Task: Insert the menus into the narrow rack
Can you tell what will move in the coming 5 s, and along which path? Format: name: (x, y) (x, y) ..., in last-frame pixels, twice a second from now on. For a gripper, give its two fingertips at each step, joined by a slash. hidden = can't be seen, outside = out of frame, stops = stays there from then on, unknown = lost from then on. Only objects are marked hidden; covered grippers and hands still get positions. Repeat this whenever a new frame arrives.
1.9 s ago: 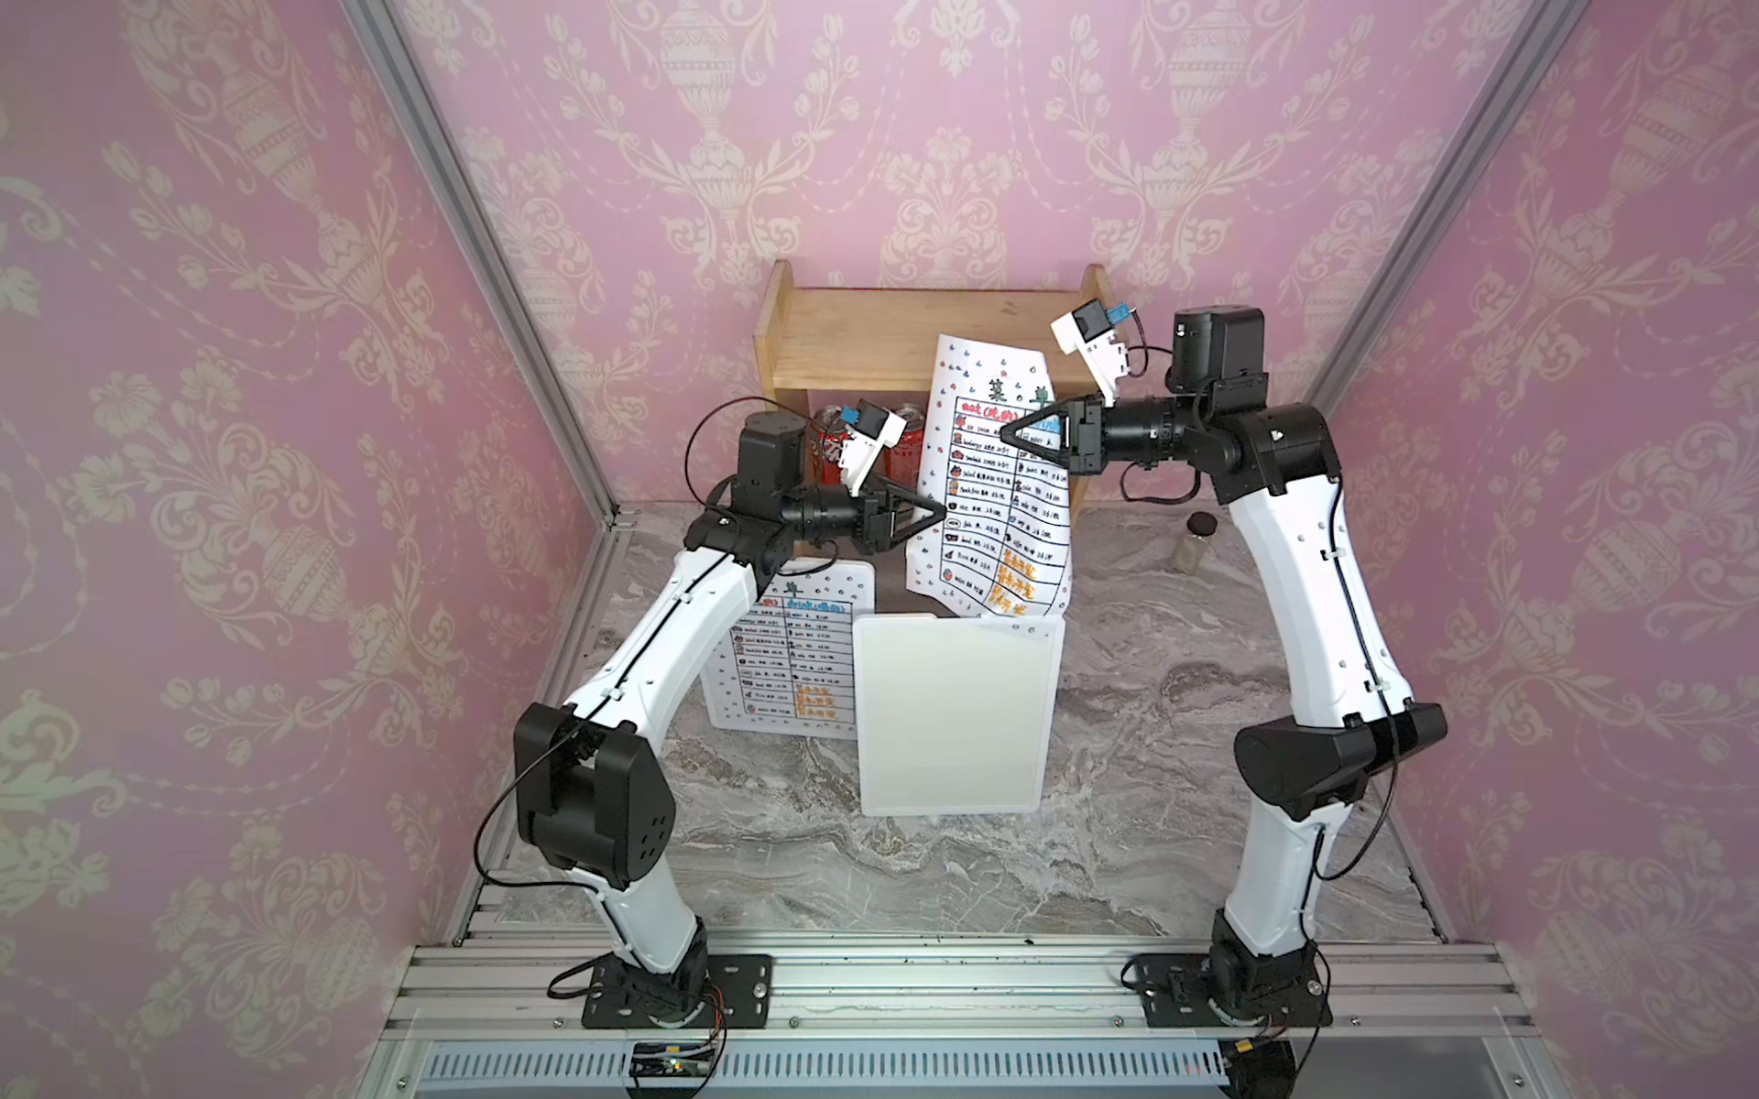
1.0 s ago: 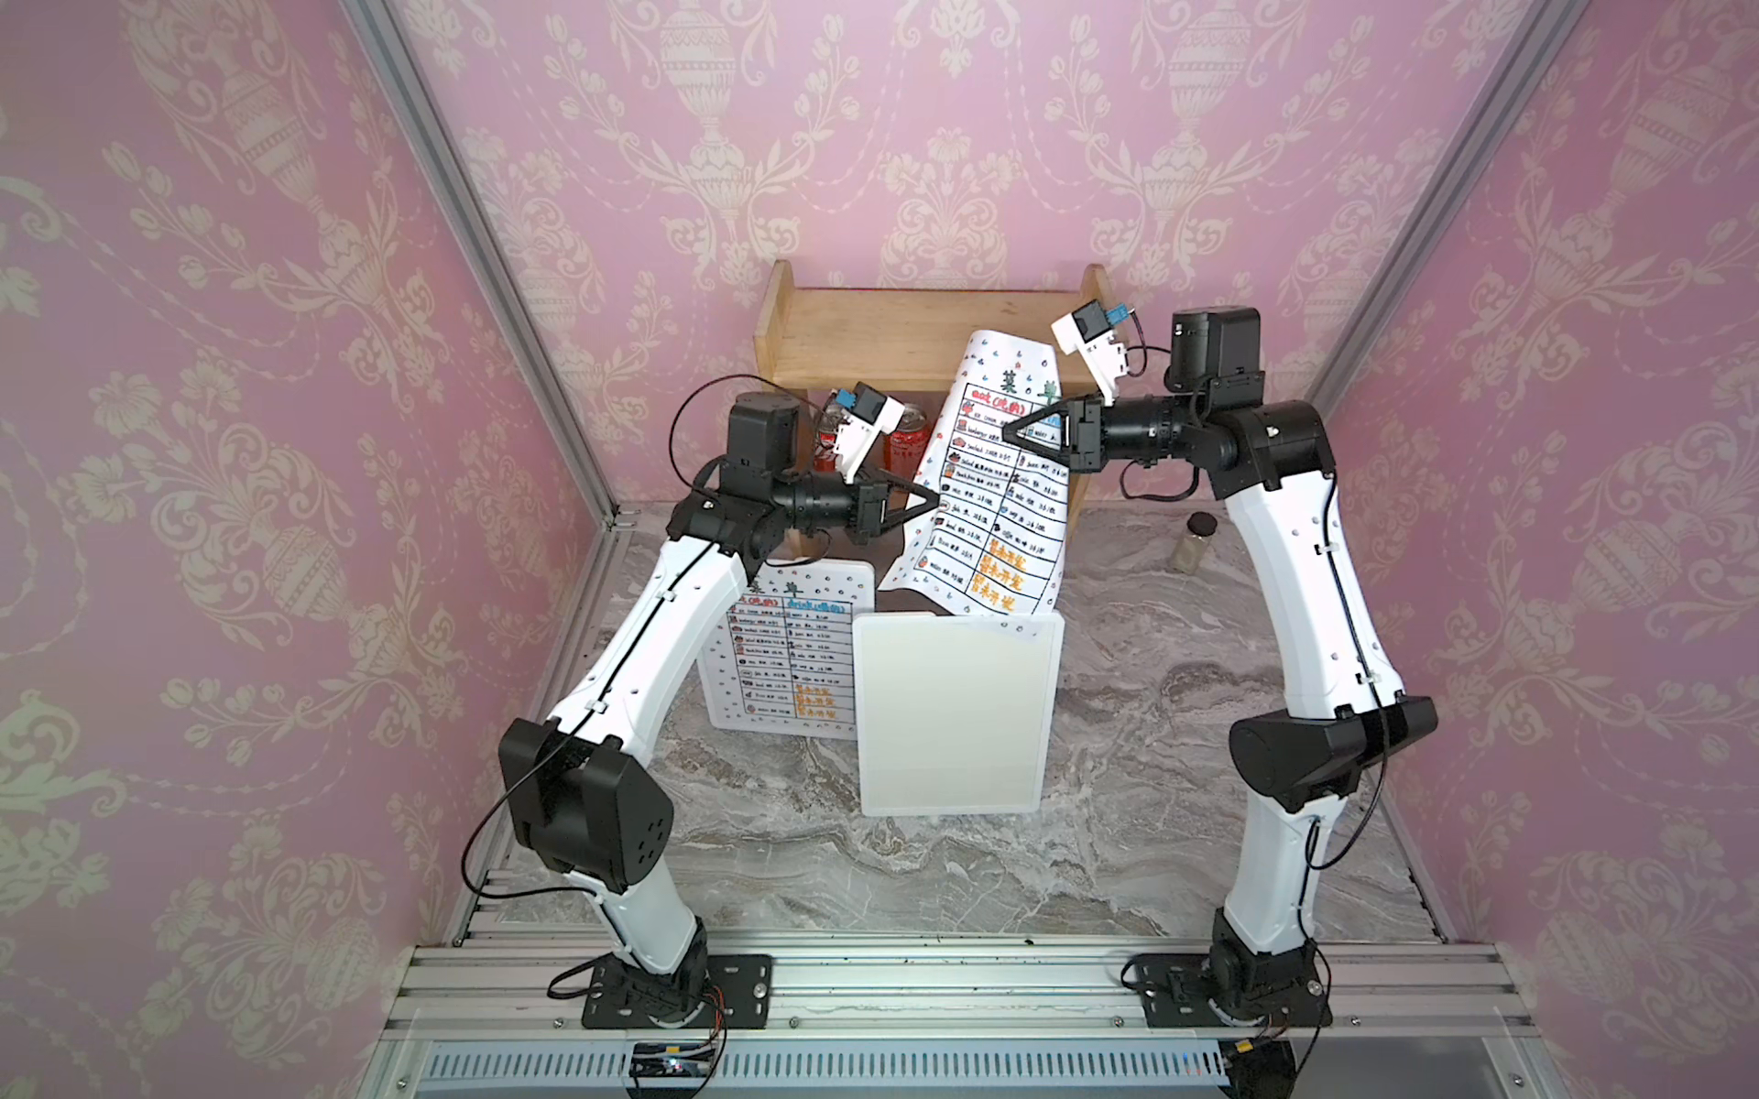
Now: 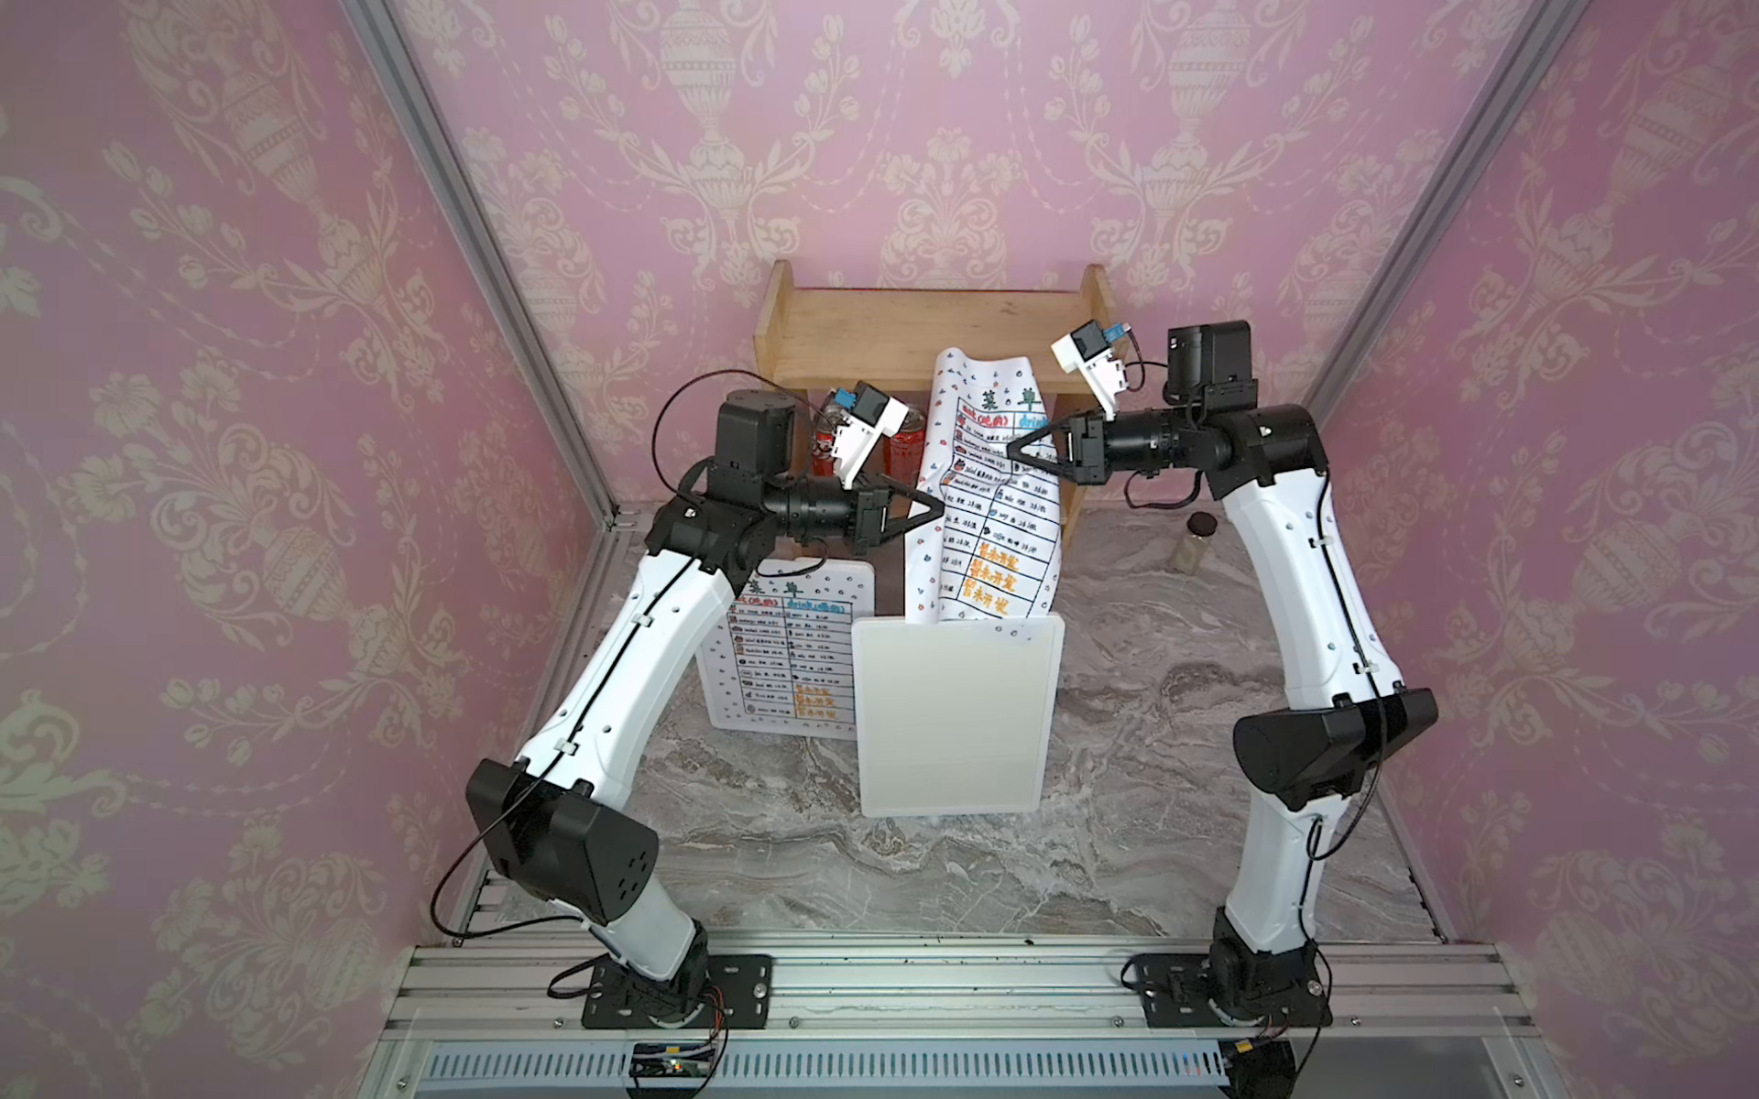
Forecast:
robot's left gripper: (940, 507)/(940, 507) (940, 506)/(940, 507) (937, 503)/(938, 504) (936, 502)/(937, 503) (933, 508)/(934, 509) (921, 514)/(925, 519) (914, 538)/(918, 543) (907, 548)/(908, 549) (895, 565)/(897, 567) (887, 582)/(888, 584) (883, 597)/(884, 599)
robot's right gripper: (1011, 450)/(1014, 448) (1019, 470)/(1024, 466) (1041, 522)/(1056, 507) (1040, 538)/(1055, 524) (1034, 540)/(1039, 534) (1036, 542)/(1037, 540) (1032, 549)/(1033, 548) stops

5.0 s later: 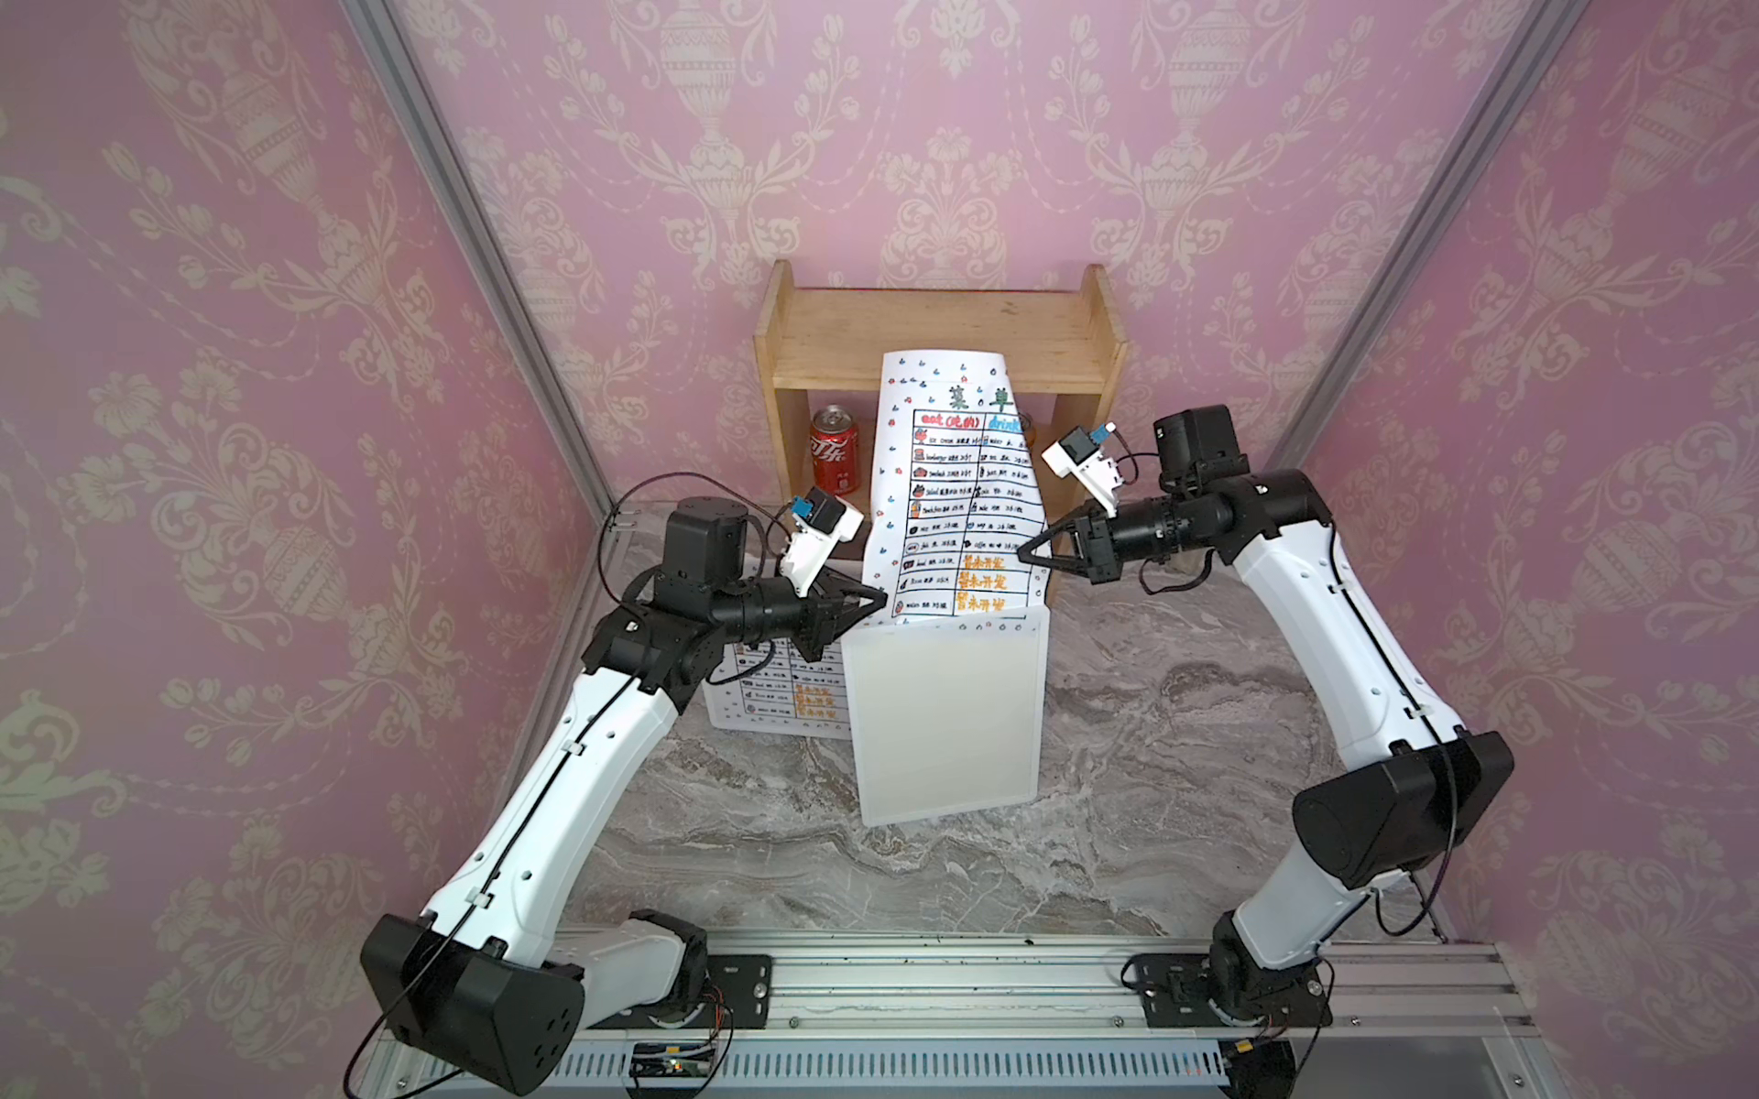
robot's left gripper: (883, 597)/(884, 599) (879, 606)/(882, 608) (865, 590)/(884, 607) (881, 558)/(891, 566) (879, 577)/(882, 579) (879, 587)/(879, 587) (880, 596)/(880, 596) (867, 587)/(890, 606) (885, 522)/(906, 539) (895, 539)/(895, 539) (894, 558)/(894, 558)

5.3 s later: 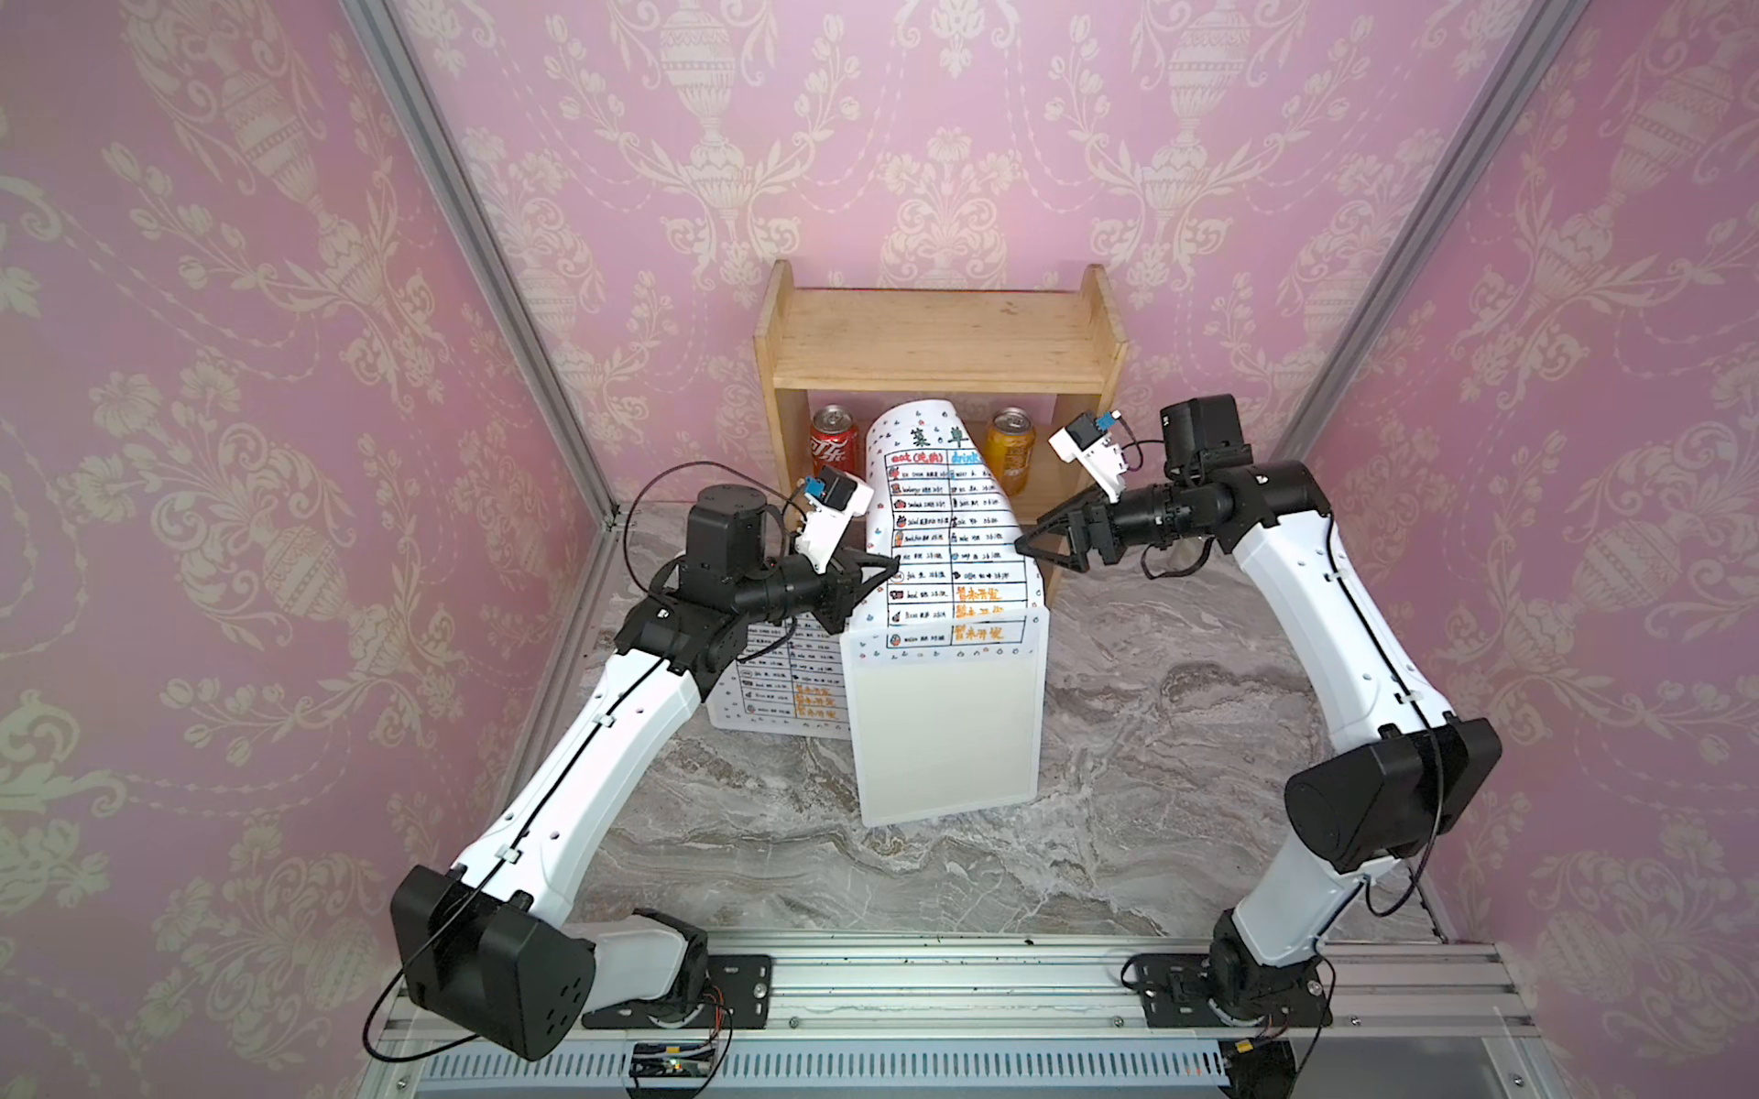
robot's left gripper: (896, 565)/(896, 565) (893, 585)/(894, 585) (894, 585)/(894, 586) (893, 585)/(894, 585) (894, 589)/(896, 591) (882, 585)/(900, 603) (877, 544)/(901, 569) (886, 552)/(896, 561) (883, 567)/(890, 573) (885, 578)/(891, 584) (875, 566)/(901, 591)
robot's right gripper: (1016, 546)/(1038, 526) (1008, 565)/(1024, 550) (1004, 570)/(1013, 556) (987, 579)/(995, 566) (984, 567)/(991, 552) (989, 555)/(996, 538) (995, 546)/(1001, 528) (997, 547)/(1002, 531) (994, 550)/(998, 536) (1003, 550)/(1007, 535) (1003, 528)/(1005, 521)

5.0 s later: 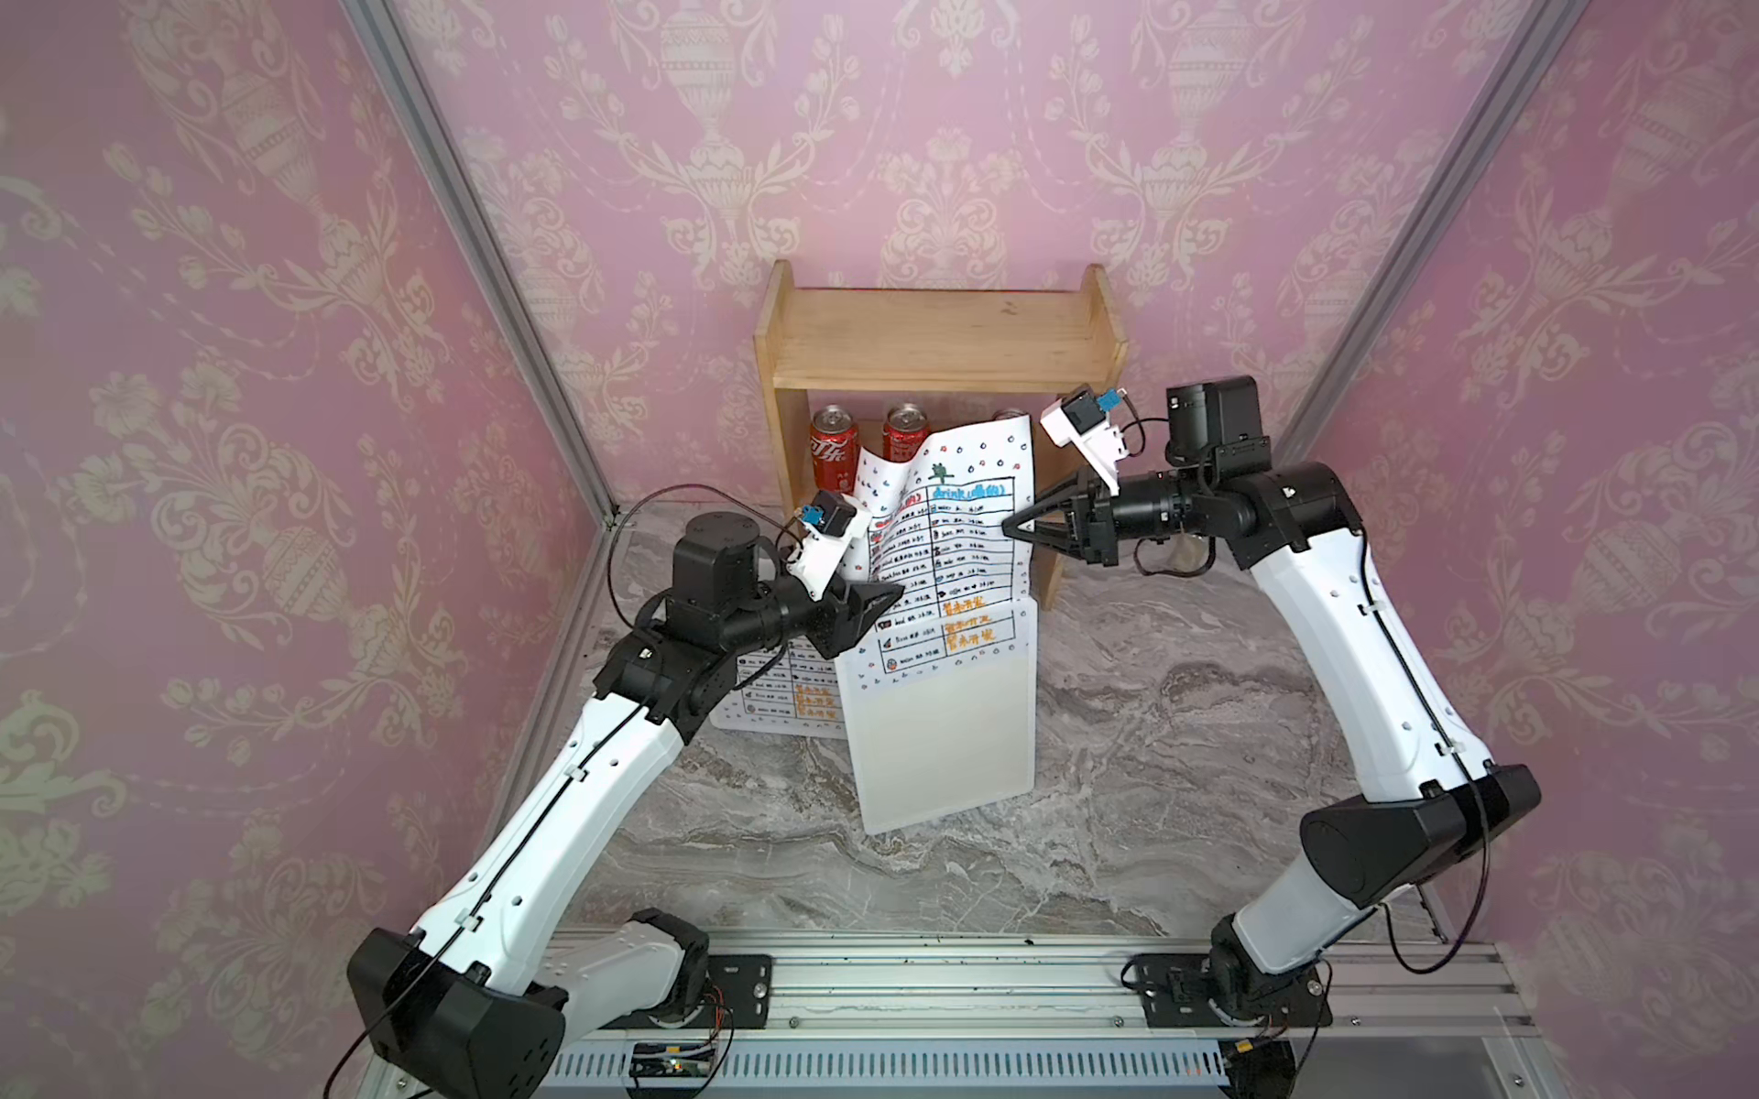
paper menu sheet: (937, 555) (934, 560) (936, 562) (937, 563) (939, 565) (937, 569) (930, 583) (924, 587) (926, 581) (928, 593) (929, 602)
robot's left gripper: (875, 566)/(901, 591) (864, 544)/(896, 575) (869, 546)/(884, 560) (869, 559)/(880, 570) (866, 580)/(871, 585) (866, 598)/(866, 598) (861, 618)/(861, 618) (852, 573)/(873, 591) (854, 563)/(859, 568) (855, 585)/(856, 585) (841, 591)/(861, 608)

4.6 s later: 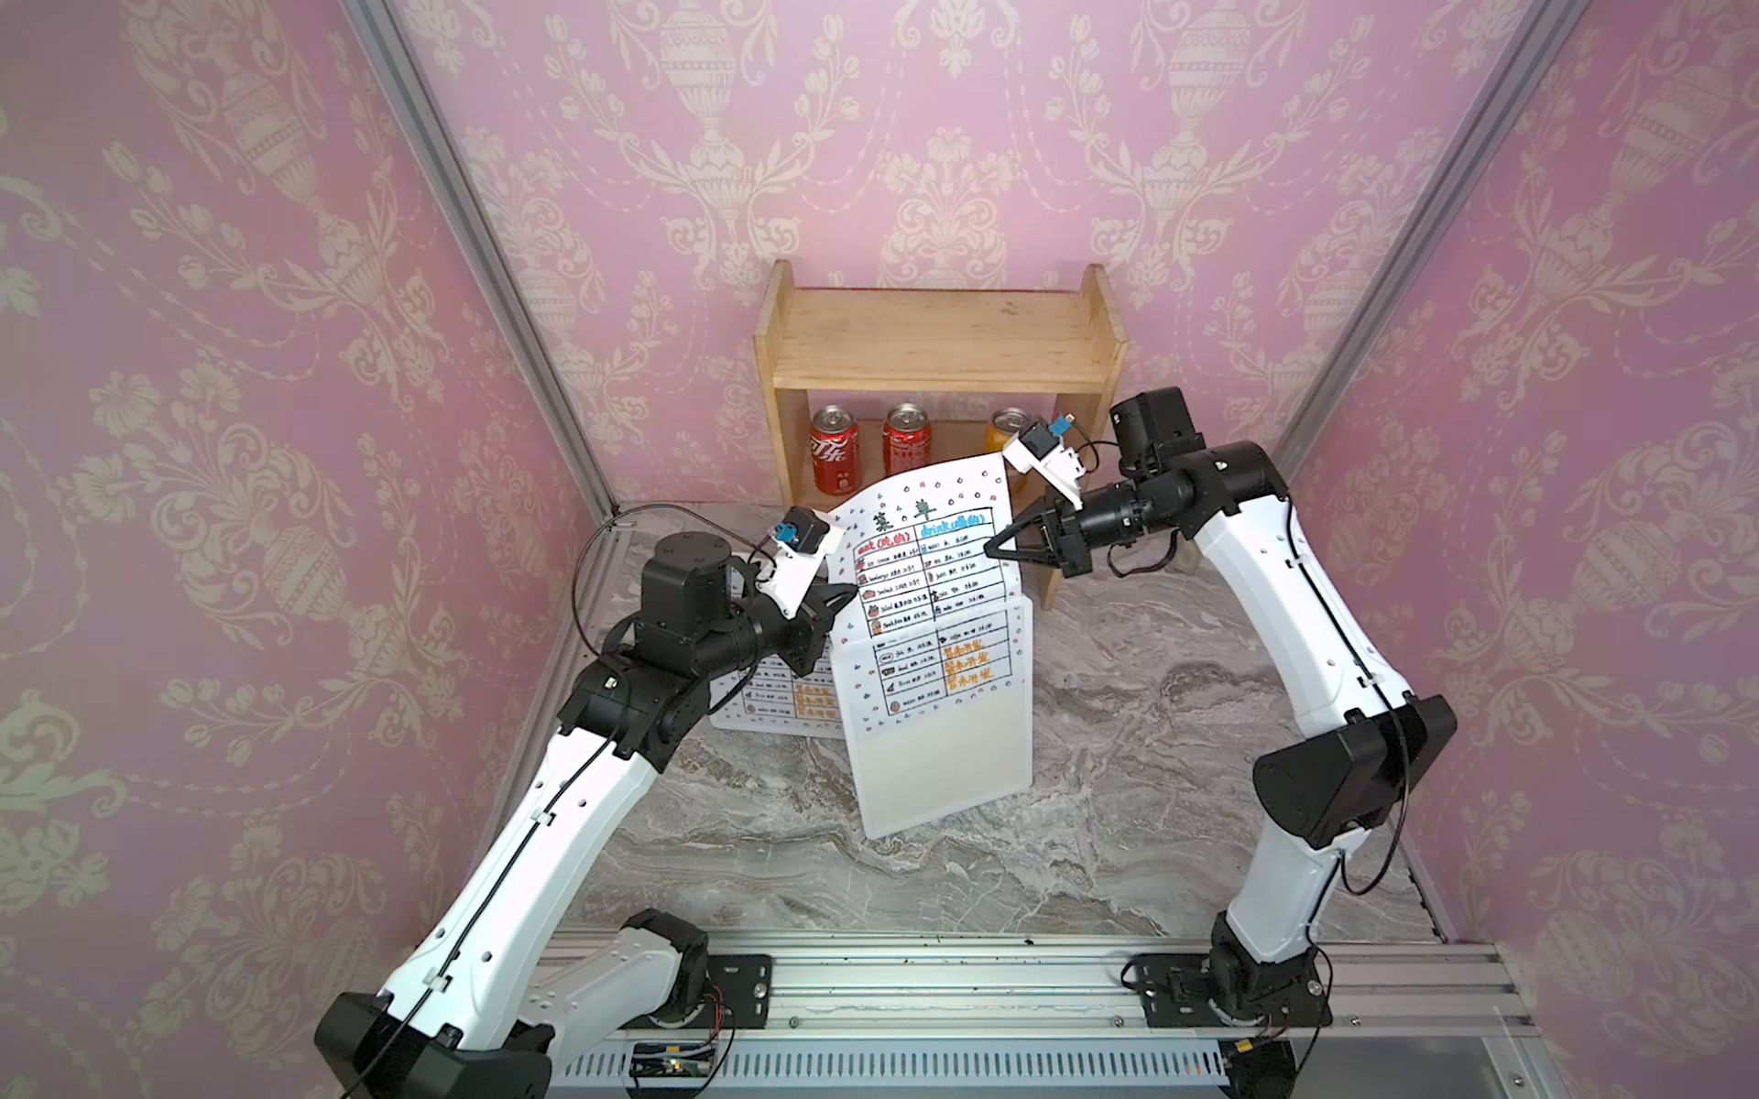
paper menu sheet: (929, 596) (929, 603) (929, 609) (928, 618) (926, 630) (926, 635) (929, 646) (929, 657) (929, 662) stops

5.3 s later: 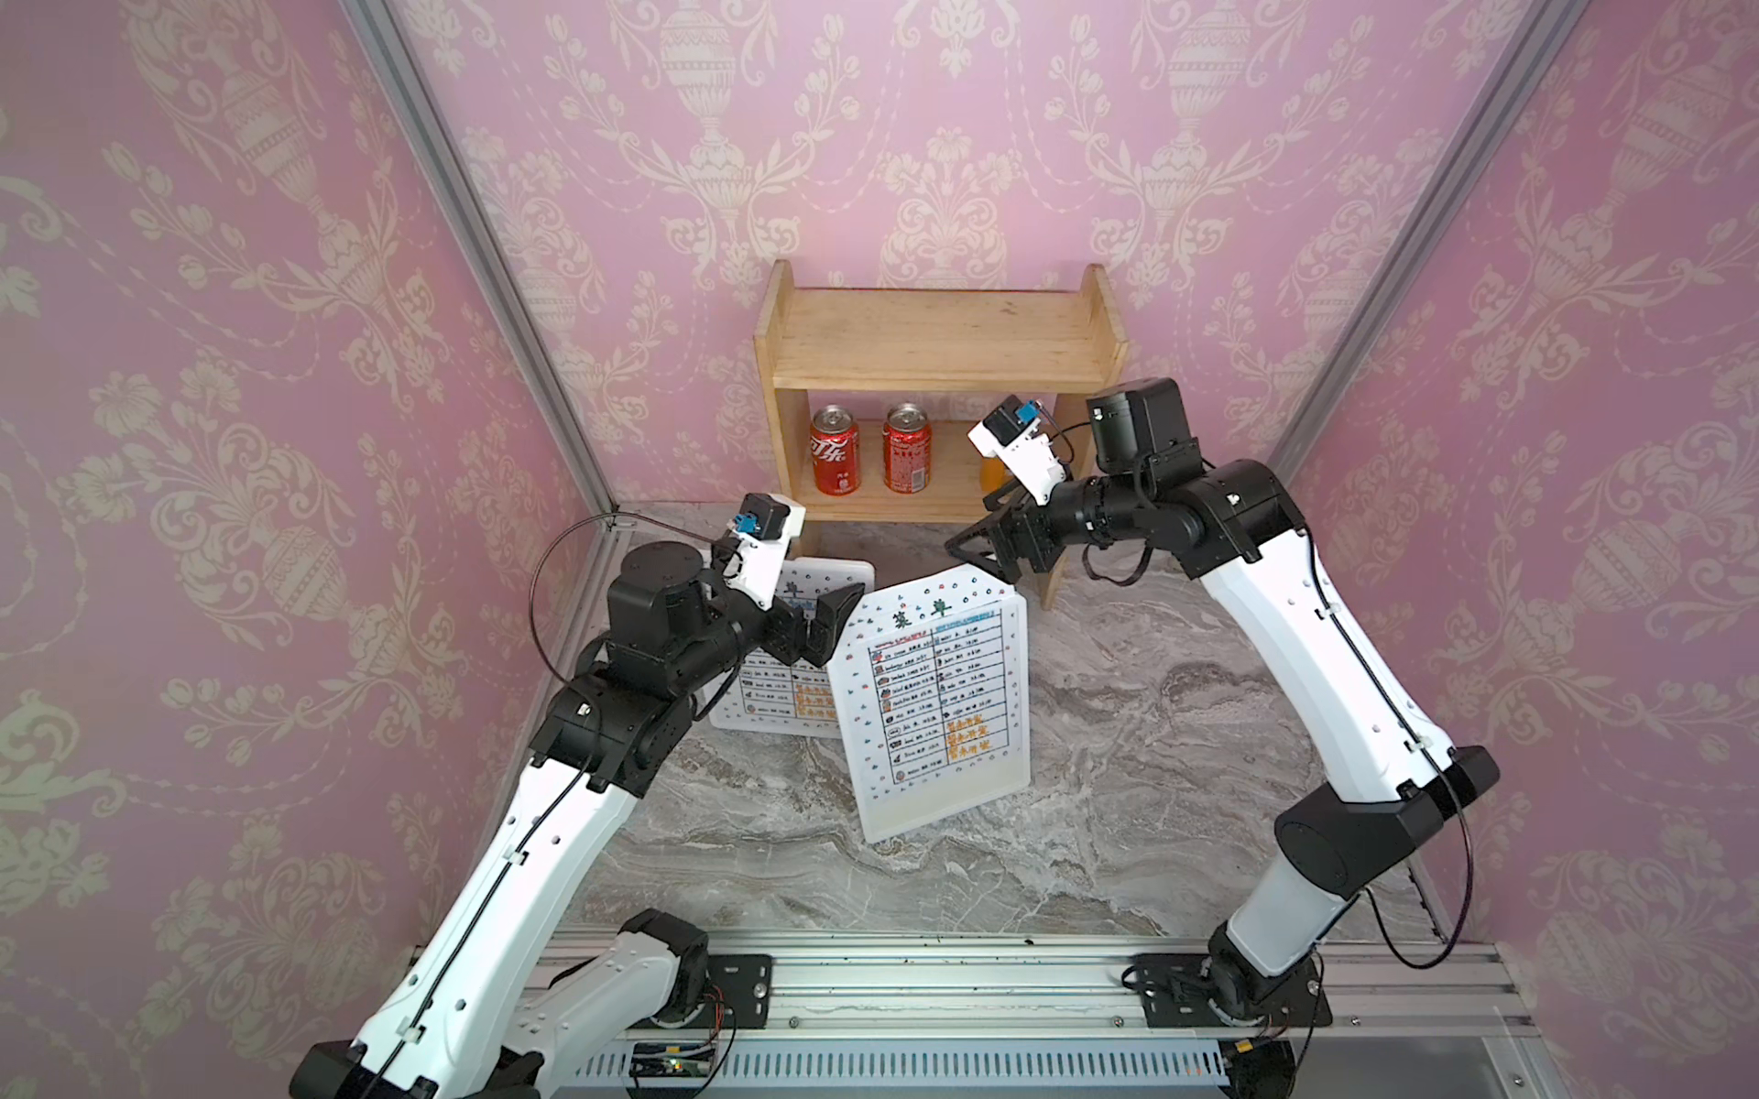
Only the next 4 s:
paper menu sheet: (929, 681) (929, 681) (929, 694) (929, 707) stops
robot's left gripper: (793, 549)/(862, 591) (733, 517)/(818, 543) (731, 531)/(815, 554) (733, 544)/(815, 567) (732, 545)/(814, 567) (730, 551)/(813, 573) (645, 560)/(736, 559) (611, 701)/(684, 680) (650, 688)/(717, 673)
robot's right gripper: (952, 548)/(988, 507) (885, 549)/(944, 508) (894, 589)/(951, 546) (894, 602)/(952, 559) (908, 585)/(971, 541) (915, 601)/(977, 557) (1066, 536)/(1146, 515) (1135, 672)/(1208, 665) (1130, 657)/(1199, 660)

